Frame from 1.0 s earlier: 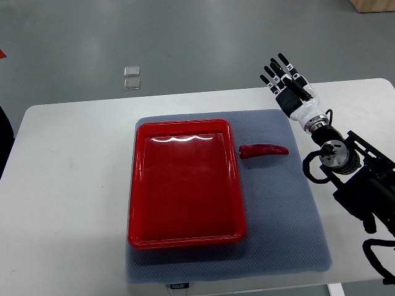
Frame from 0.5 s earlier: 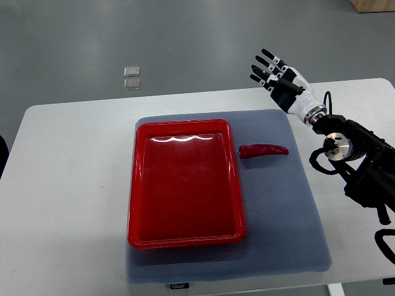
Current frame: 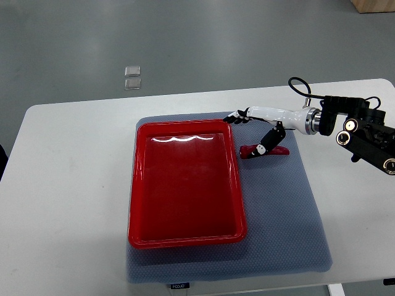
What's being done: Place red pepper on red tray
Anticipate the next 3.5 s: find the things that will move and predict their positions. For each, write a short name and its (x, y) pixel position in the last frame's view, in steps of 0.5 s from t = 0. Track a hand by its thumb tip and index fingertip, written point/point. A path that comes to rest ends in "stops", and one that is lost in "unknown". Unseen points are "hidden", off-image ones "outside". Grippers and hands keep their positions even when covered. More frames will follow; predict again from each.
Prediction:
red pepper: (264, 150) (264, 150) (265, 150) (268, 142) (247, 127) (217, 153) (186, 179) (186, 179)
white and black robot hand: (248, 157)/(225, 120) (251, 166)/(231, 132) (259, 164)/(241, 141) (260, 150)/(248, 137) (242, 135)/(226, 120) (211, 159)/(189, 134) (180, 183)/(152, 149) (224, 88)/(221, 53)

